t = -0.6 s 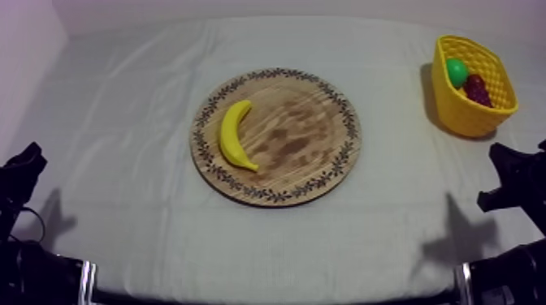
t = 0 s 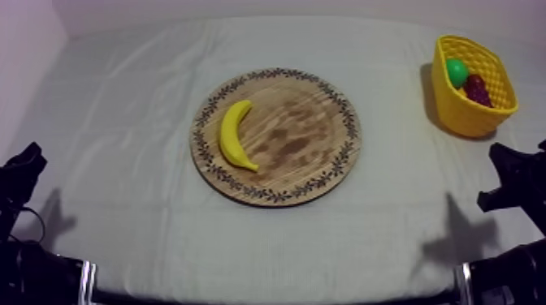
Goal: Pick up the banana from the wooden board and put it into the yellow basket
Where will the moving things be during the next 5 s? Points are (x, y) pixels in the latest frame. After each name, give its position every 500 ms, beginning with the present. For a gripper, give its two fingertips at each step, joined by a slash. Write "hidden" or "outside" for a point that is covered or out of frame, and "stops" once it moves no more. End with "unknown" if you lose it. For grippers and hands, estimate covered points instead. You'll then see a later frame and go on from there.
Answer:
robot's right gripper: (499, 158)/(500, 158) (499, 158)/(500, 158) (499, 158)/(500, 157) (513, 134)/(513, 133) (522, 38)/(523, 38) outside outside (267, 32)/(271, 31) (224, 75)/(282, 57) (216, 112)/(273, 93) (221, 129)/(268, 112)

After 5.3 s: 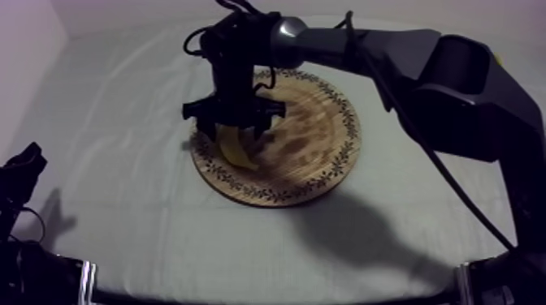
yellow banana: (234, 136) (234, 136) (249, 109) (336, 12) (438, 3) (466, 26) hidden hidden hidden hidden hidden
robot's right gripper: (223, 136)/(265, 120) (228, 136)/(250, 126) (246, 105)/(267, 97) (336, 4)/(359, 2) outside/(459, 3) (462, 24)/(480, 27) (456, 41)/(477, 44) (462, 32)/(493, 37) (481, 3)/(489, 5) (502, 63)/(503, 63) (498, 150)/(498, 149)

